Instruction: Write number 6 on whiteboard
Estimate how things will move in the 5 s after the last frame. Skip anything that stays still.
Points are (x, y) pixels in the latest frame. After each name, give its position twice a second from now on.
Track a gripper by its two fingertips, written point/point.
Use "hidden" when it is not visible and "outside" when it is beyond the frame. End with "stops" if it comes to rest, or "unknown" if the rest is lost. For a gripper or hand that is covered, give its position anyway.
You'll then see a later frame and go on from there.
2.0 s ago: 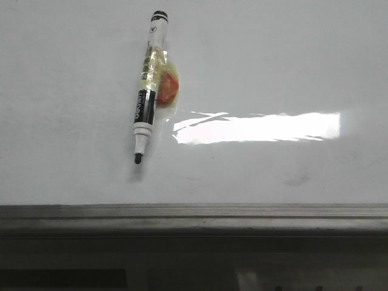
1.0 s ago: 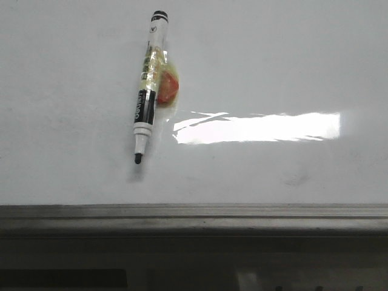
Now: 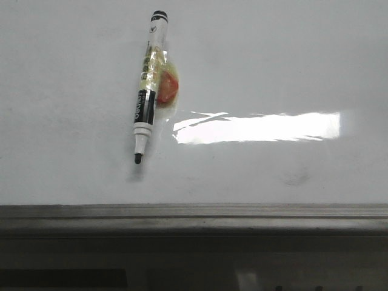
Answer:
black-and-white marker with taped red magnet: (152, 86) (152, 86) (152, 86) (152, 86) (153, 76) (152, 37) (120, 36) (117, 38) (188, 33) (279, 6) (289, 3)
black robot gripper: outside outside (43, 52)/(21, 74) (151, 72)/(114, 91) (167, 107)/(144, 108) (166, 70)/(141, 71) (162, 42)/(133, 46) (161, 42)/(132, 47) outside outside outside

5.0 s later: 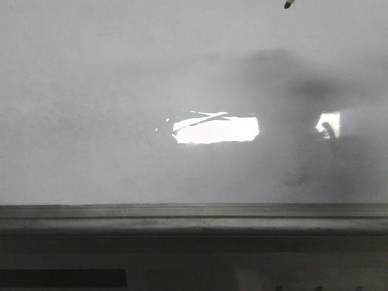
black-and-white marker with taped red magnet: (289, 3) (278, 11) (258, 11) (256, 9) (275, 1) hidden (254, 11) (269, 14) (249, 38) stops

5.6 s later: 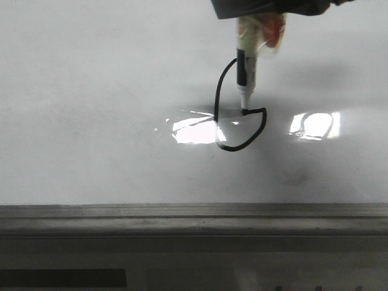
black-and-white marker with taped red magnet: (251, 38) (236, 41) (233, 36) (243, 24) (217, 26) (152, 30) (136, 39) (124, 39) (93, 32) (103, 72) (126, 82)
black robot gripper: (229, 11)/(258, 7) (213, 15)/(243, 13) (203, 18)/(233, 16) outside outside outside outside outside (102, 29)/(84, 42) (112, 85)/(92, 92) (137, 95)/(116, 100)

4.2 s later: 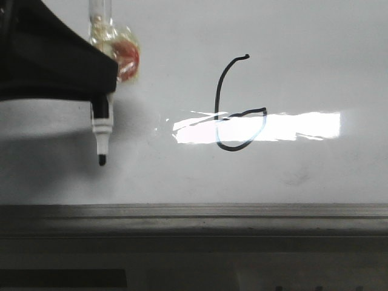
black-and-white marker with taped red magnet: (105, 64) (101, 78) (144, 86) (153, 87) (151, 84) stops
black robot gripper: (115, 78)/(95, 86) (110, 90)/(91, 96) (155, 98)/(133, 103) (165, 100)/(142, 105) (184, 90)/(131, 102) outside outside outside outside outside outside

